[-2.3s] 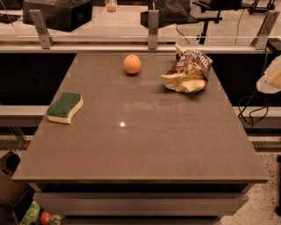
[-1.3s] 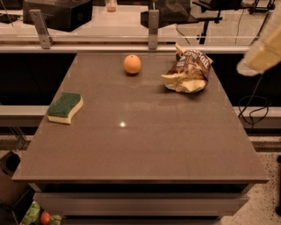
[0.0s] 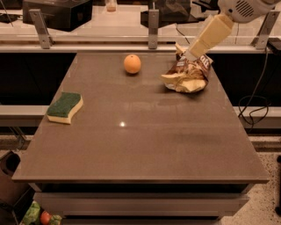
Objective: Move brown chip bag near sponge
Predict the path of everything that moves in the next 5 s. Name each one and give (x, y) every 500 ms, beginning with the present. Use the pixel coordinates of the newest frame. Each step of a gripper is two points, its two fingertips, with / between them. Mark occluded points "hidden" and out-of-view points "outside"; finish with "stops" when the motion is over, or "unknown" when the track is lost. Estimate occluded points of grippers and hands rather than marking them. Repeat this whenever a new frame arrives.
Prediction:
robot gripper: (187, 58)/(190, 52) (188, 64)/(189, 57) (191, 70)/(191, 62) (186, 74)/(187, 64) (182, 76)/(183, 66) (178, 79)/(181, 68) (175, 85)/(178, 72) (178, 91)/(181, 75) (180, 91)/(182, 78) (180, 90)/(183, 80) (180, 88)/(183, 80)

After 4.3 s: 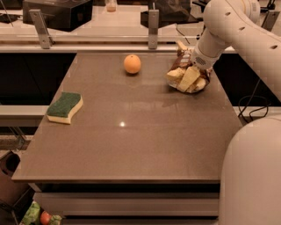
brown chip bag: (190, 70) (190, 70) (191, 69) (193, 69) (195, 69) (200, 67) (201, 65) (200, 65) (195, 71) (189, 76) (182, 81)
robot gripper: (180, 90)/(183, 80) (180, 89)/(183, 80) (182, 88)/(184, 80) (185, 87)/(186, 79) (187, 86)/(189, 78) (194, 81)/(195, 74) (196, 80)/(197, 73) (196, 81)/(197, 74) (192, 86)/(193, 79) (187, 91)/(188, 84) (181, 97)/(182, 89)

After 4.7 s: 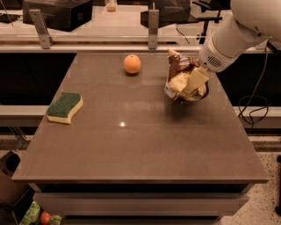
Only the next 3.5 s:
brown chip bag: (187, 78) (179, 82) (172, 86) (162, 90) (146, 95) (133, 99) (131, 99) (128, 99)
robot gripper: (185, 93)/(187, 85) (178, 98)/(180, 91) (171, 104)/(173, 96) (163, 110)/(165, 101) (148, 118)/(150, 108) (136, 123)/(138, 113) (134, 123)/(135, 113) (132, 124)/(133, 113)

